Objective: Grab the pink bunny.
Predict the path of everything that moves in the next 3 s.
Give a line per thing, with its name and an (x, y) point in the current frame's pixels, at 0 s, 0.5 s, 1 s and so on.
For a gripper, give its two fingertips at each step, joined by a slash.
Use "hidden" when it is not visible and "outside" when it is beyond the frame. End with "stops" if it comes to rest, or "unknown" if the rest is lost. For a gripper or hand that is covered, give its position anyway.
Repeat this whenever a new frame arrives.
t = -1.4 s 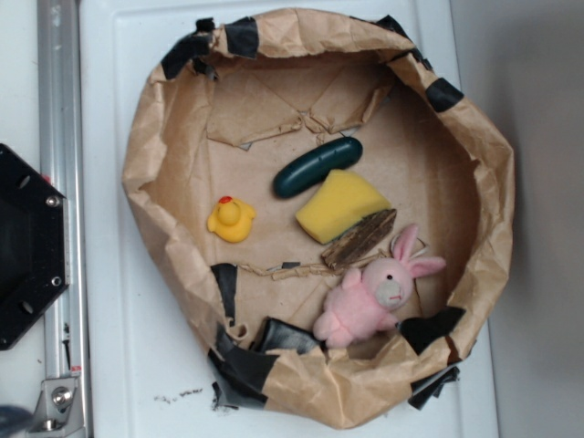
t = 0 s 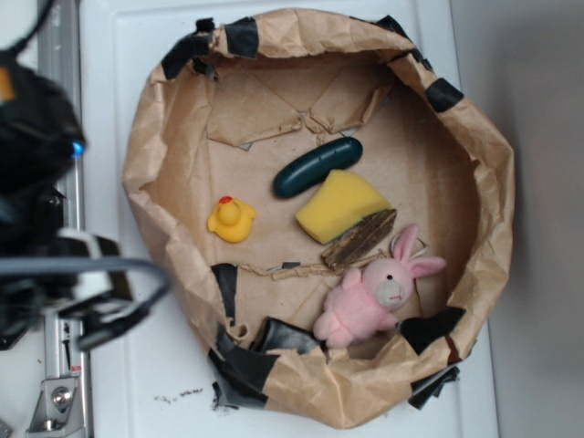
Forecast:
pink plush bunny: (372, 293) (372, 293) (375, 296) (380, 304) (360, 255) (333, 193) (317, 155)
yellow sponge: (342, 205) (342, 205) (342, 205) hidden hidden hidden (370, 196)
brown wood piece: (360, 239) (360, 239) (360, 239) hidden hidden hidden (396, 226)
robot's right gripper: (95, 149)/(124, 259) (259, 205)/(299, 293) (304, 249)/(362, 309) (337, 315)/(396, 372) (362, 305)/(391, 345) (353, 199)/(363, 249) (253, 127)/(252, 189)

